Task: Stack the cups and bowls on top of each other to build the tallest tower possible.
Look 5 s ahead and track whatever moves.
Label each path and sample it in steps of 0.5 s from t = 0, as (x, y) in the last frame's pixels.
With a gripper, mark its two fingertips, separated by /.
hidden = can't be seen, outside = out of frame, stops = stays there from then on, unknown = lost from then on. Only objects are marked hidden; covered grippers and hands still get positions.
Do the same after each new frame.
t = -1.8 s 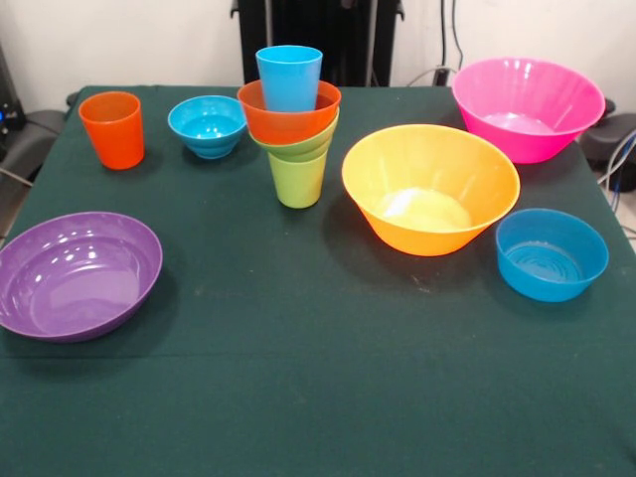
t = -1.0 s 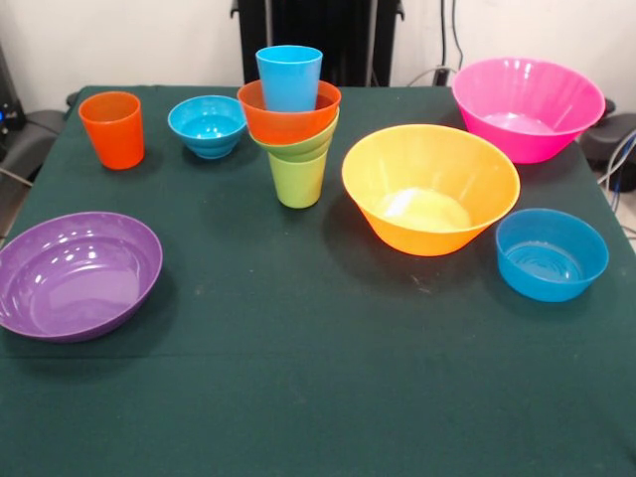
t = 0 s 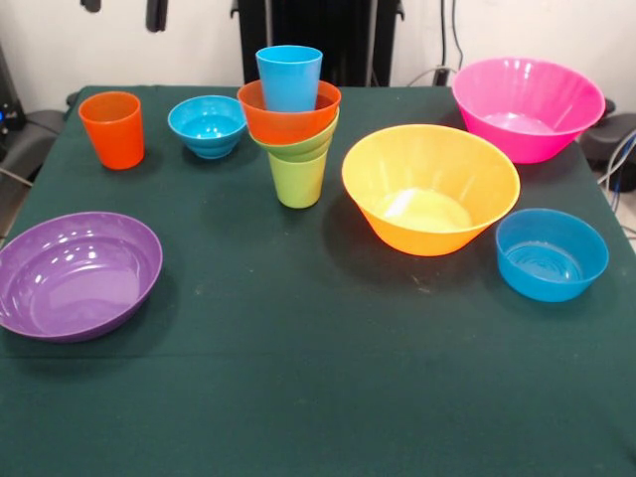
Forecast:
gripper: (147, 25)/(99, 9) (138, 52)/(92, 37) (147, 84)/(102, 72) (162, 118)/(120, 108) (165, 136)/(124, 127) (173, 146)/(132, 139) (190, 157)/(149, 155) (208, 132)/(169, 137) (222, 126)/(186, 136) (195, 127)/(158, 136) (183, 124)/(145, 133)

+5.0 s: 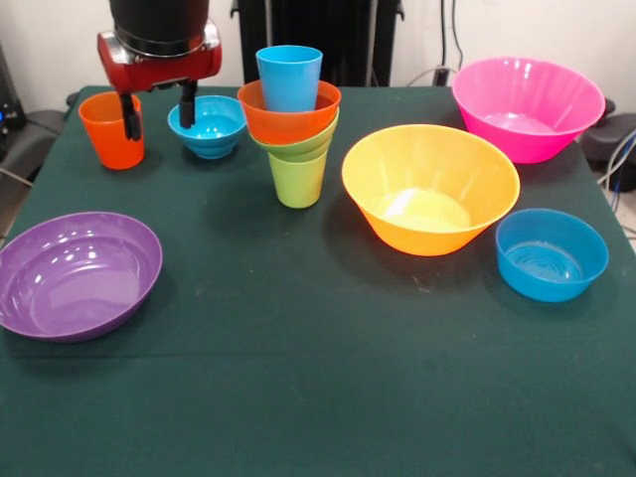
gripper: (183, 124)/(145, 133) (167, 123)/(128, 133) (150, 98)/(110, 106) (154, 72)/(113, 79) (177, 83)/(136, 91) (207, 100)/(170, 110) (216, 110)/(181, 121) (205, 109)/(171, 119) (201, 114)/(166, 125) (184, 116)/(150, 127) (138, 91)/(100, 98)

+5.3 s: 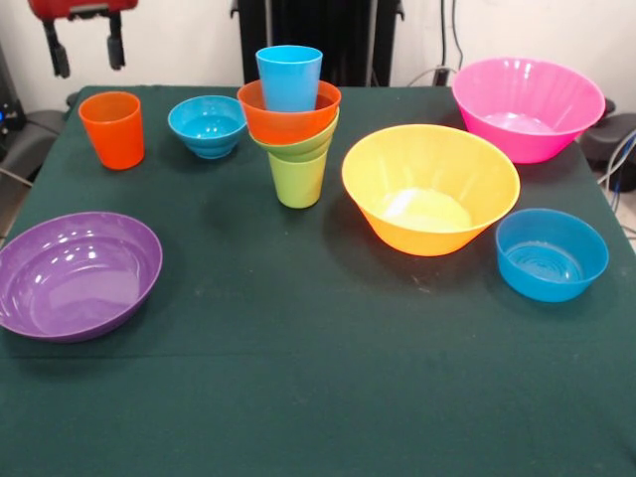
gripper: (115, 66)/(75, 72) (129, 45)/(90, 51) (167, 36)/(130, 43) (191, 35)/(156, 43) (199, 39)/(164, 48) (206, 50)/(172, 60) (213, 69)/(181, 79) (203, 96)/(171, 106) (196, 117)/(163, 128) (203, 127)/(172, 139) (206, 112)/(175, 125)

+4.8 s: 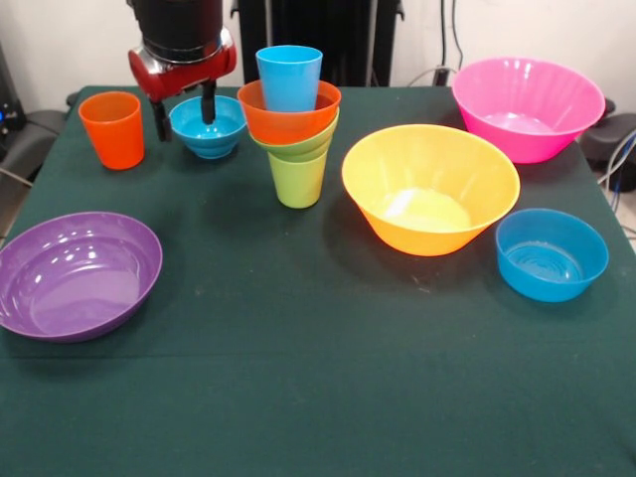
gripper: (206, 120)/(176, 133) (204, 106)/(174, 120) (193, 105)/(163, 118) (168, 118)/(134, 128) (159, 122)/(123, 131) (169, 120)/(133, 128) (171, 117)/(136, 126) (175, 104)/(141, 112) (176, 84)/(142, 91) (169, 60)/(134, 66) (174, 52)/(139, 57)

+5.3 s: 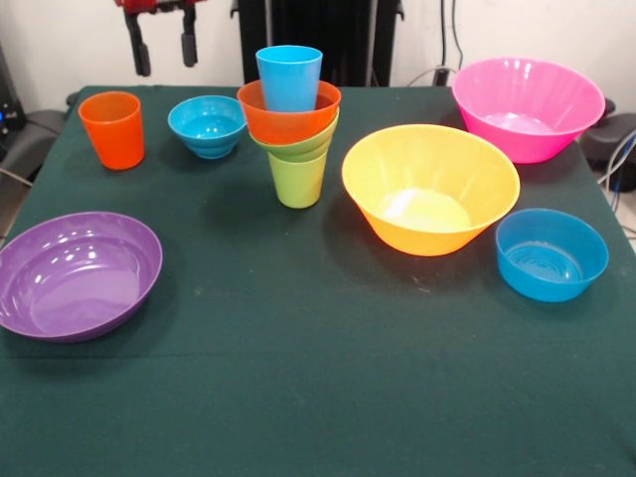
gripper: (190, 64)/(156, 71) (207, 97)/(175, 107) (201, 109)/(170, 120) (190, 101)/(158, 112) (189, 106)/(159, 118) (194, 112)/(164, 124) (193, 115)/(164, 127) (194, 126)/(164, 139) (191, 138)/(161, 150) (194, 141)/(165, 155) (209, 151)/(180, 165)

